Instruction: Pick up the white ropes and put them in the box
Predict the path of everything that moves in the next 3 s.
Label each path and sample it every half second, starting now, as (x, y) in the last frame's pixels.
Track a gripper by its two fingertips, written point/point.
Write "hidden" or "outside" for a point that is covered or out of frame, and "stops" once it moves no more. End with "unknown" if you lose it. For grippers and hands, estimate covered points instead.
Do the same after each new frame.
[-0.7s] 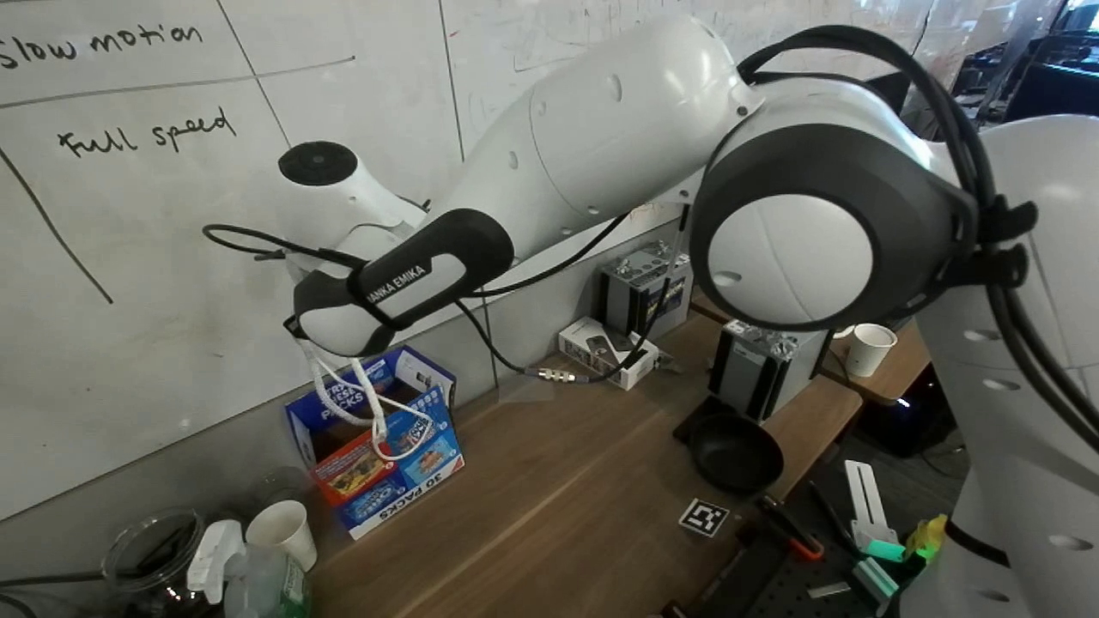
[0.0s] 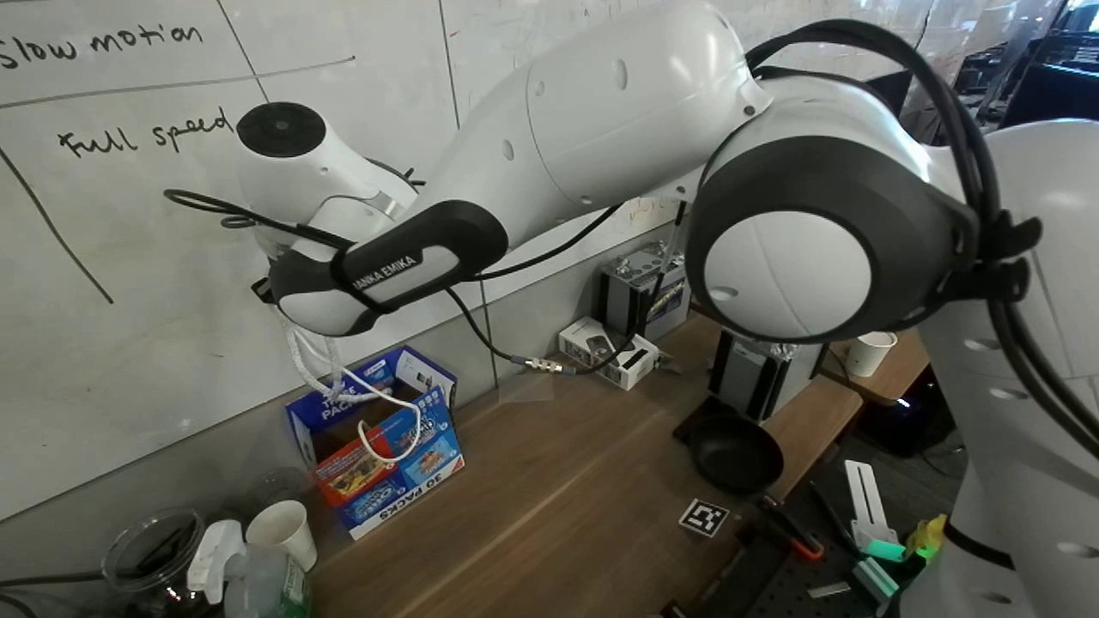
gripper: (310, 295)/(304, 298) (327, 313)/(321, 316) (346, 312)/(315, 334) (372, 310)/(326, 345) (408, 336)/(360, 374) (407, 363)/(348, 395) (396, 378)/(332, 405)

